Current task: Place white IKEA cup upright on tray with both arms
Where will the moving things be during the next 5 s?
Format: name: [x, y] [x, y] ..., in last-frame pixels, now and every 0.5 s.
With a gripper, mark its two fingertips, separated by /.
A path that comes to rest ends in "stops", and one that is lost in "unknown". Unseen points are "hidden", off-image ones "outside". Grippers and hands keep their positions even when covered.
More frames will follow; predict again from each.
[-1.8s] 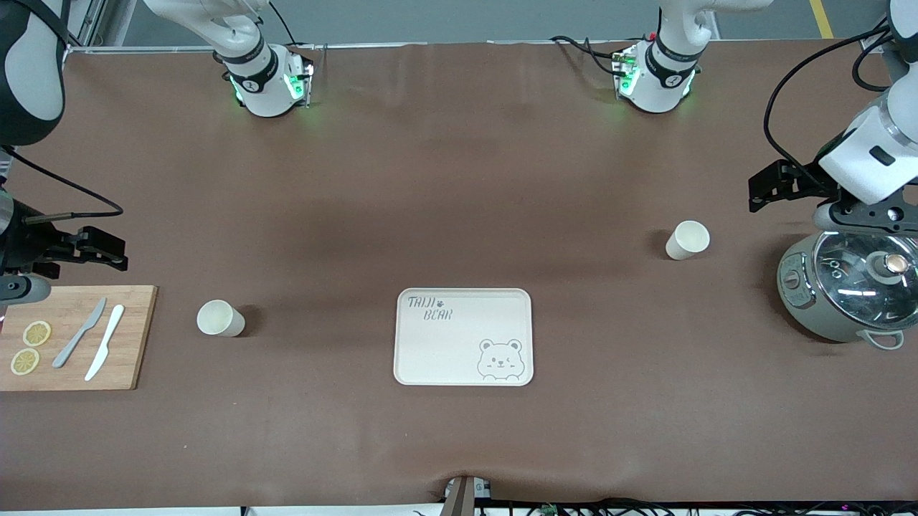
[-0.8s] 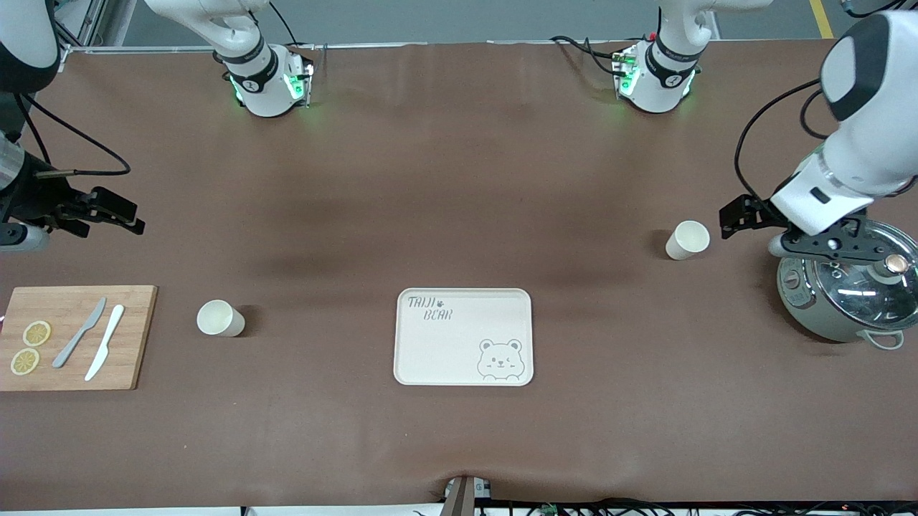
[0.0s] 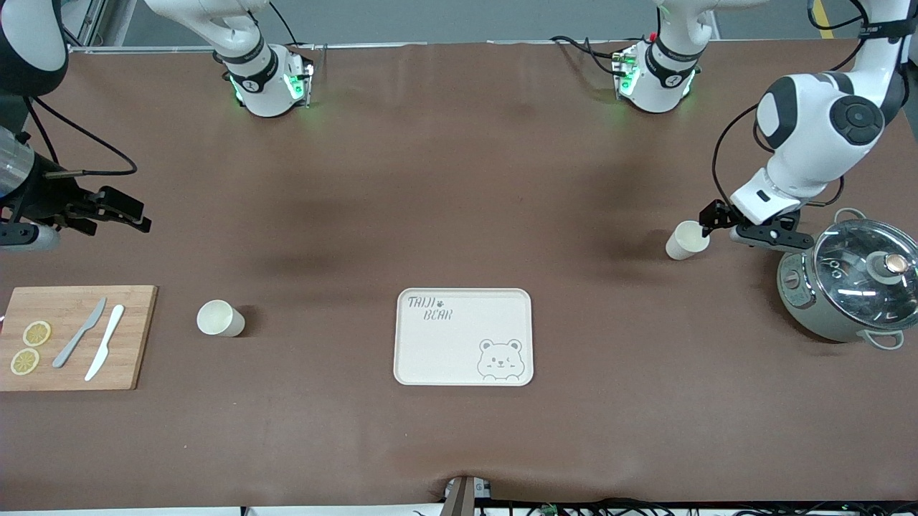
white cup: [687, 239] [687, 239] [687, 239] [687, 239] [687, 239] [687, 239] [681, 248] [662, 263] [609, 280] [544, 285] [516, 301]
robot's left gripper: [705, 235]/[748, 243] [694, 234]/[734, 242] [698, 239]/[737, 247] [695, 240]/[733, 247] [690, 241]/[728, 248] [689, 244]/[715, 249] [695, 251]/[697, 252] [678, 269]/[680, 269] [622, 283]/[623, 283] [551, 286]/[553, 286] [524, 305]/[526, 304]
robot's right gripper: [98, 231]/[148, 227] [99, 231]/[149, 227] [107, 241]/[155, 238] [113, 267]/[162, 264] [113, 311]/[160, 304] [144, 330]/[187, 323] [155, 332]/[196, 325] [166, 333]/[206, 326] [173, 329]/[212, 321] [178, 328]/[217, 320] [185, 329]/[219, 322]

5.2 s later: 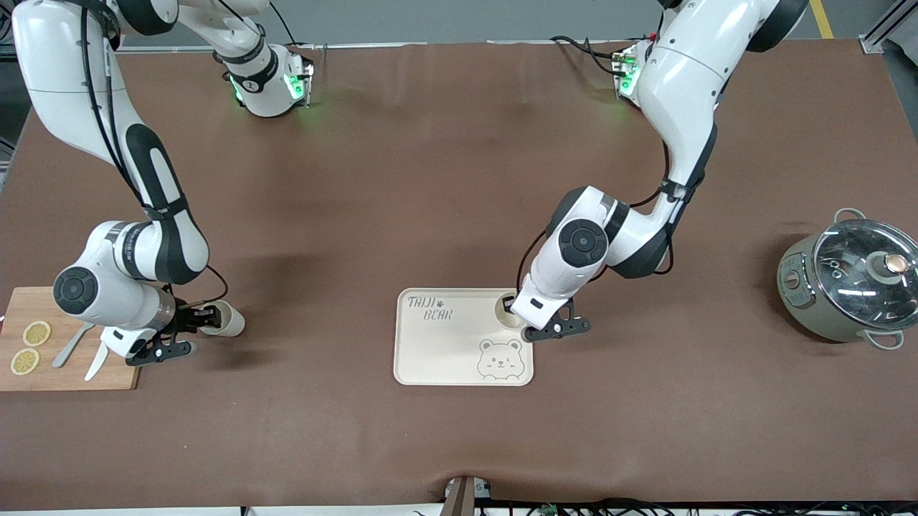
white cup: [221, 318] [218, 321] [217, 325] [252, 324] [296, 323] [346, 321] [404, 318] [422, 328] [433, 334] stops
robot's left gripper: [523, 313]/[525, 312] [521, 323]/[522, 323] [512, 325]/[514, 324] [510, 326]/[518, 325] [496, 329]/[531, 322] [506, 328]/[546, 318] [554, 325]/[599, 313] [701, 315]/[754, 303] [735, 303]/[792, 293] [767, 275]/[824, 270] [803, 226]/[868, 228]
robot's right gripper: [195, 329]/[218, 323] [208, 328]/[210, 327] [207, 331]/[209, 330] [211, 333]/[213, 333] [258, 328]/[260, 329] [341, 319]/[343, 319] [398, 318]/[400, 318] [417, 328]/[418, 328] [425, 330]/[426, 331] [427, 330]/[428, 331] [417, 329]/[432, 336]

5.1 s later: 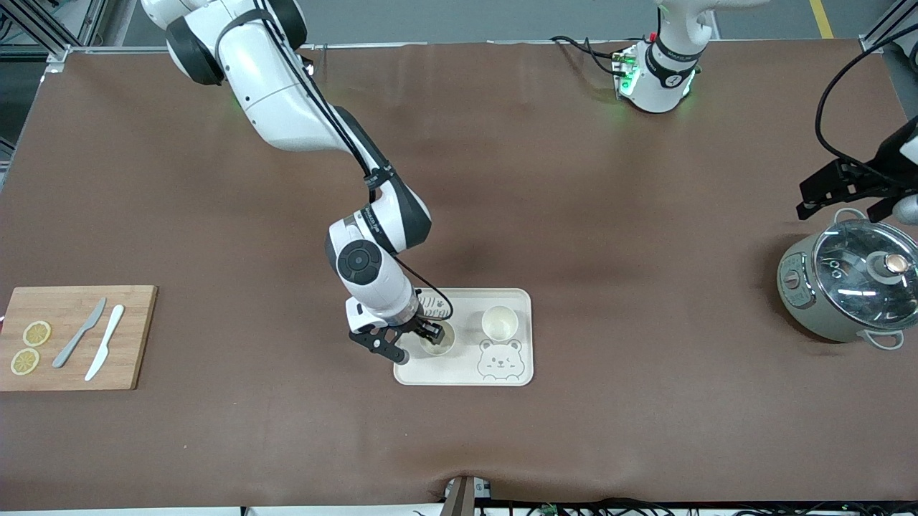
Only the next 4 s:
robot's left gripper: [802, 216]/[867, 219] [791, 199]/[856, 203] [795, 194]/[861, 198] [793, 191]/[858, 195] [787, 180]/[851, 186] [787, 179]/[851, 185] [787, 180]/[852, 186] [794, 185]/[860, 190] [795, 186]/[861, 191]
robot's right gripper: [412, 328]/[434, 339] [402, 324]/[436, 340] [358, 262]/[401, 279] [217, 160]/[271, 169] [50, 133]/[109, 134] [55, 198]/[108, 199] stops

